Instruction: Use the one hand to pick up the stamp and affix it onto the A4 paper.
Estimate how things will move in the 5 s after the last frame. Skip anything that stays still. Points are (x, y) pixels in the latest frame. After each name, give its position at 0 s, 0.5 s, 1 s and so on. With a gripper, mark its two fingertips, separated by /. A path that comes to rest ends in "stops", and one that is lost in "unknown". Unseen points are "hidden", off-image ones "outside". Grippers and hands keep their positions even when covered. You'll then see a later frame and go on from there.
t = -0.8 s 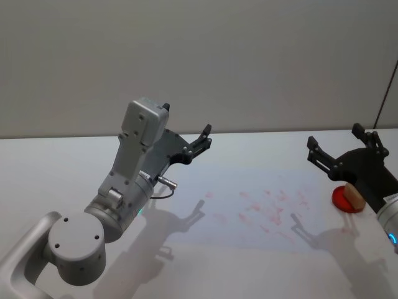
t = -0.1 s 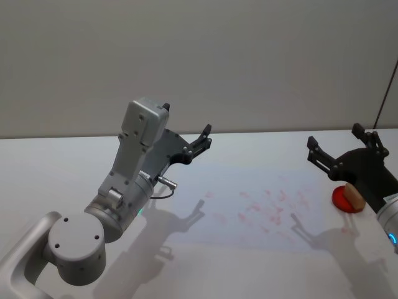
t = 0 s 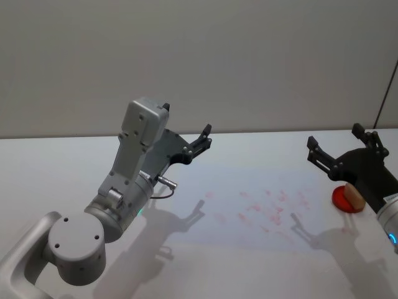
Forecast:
wooden block stamp: (355, 196) (355, 196) (355, 196) (355, 196) (355, 196) (355, 196) (355, 196) (355, 196) (352, 191) (346, 183) (323, 178)
robot's right gripper: (311, 142)/(354, 129) (313, 151)/(353, 138) (326, 164)/(365, 152) (335, 174)/(373, 163) (341, 180)/(378, 170) (344, 187)/(381, 178) (342, 194)/(378, 185) (344, 191)/(365, 186) (346, 192)/(354, 190) (340, 181)/(348, 179) (315, 172)/(322, 169)

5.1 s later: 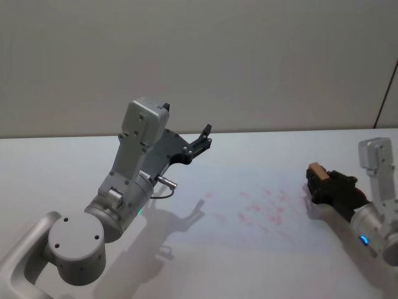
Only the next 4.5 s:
wooden block stamp: (318, 178) (302, 186) (301, 188) (302, 188) (311, 177) (322, 173) (337, 182) (351, 190) (357, 193) (356, 193)
robot's right gripper: (309, 173)/(317, 171) (294, 182)/(301, 179) (294, 186)/(301, 183) (294, 183)/(301, 180) (297, 164)/(304, 162) (319, 172)/(327, 169) (342, 182)/(350, 179) (348, 188)/(356, 186) (341, 189)/(360, 183) (336, 182)/(370, 172)

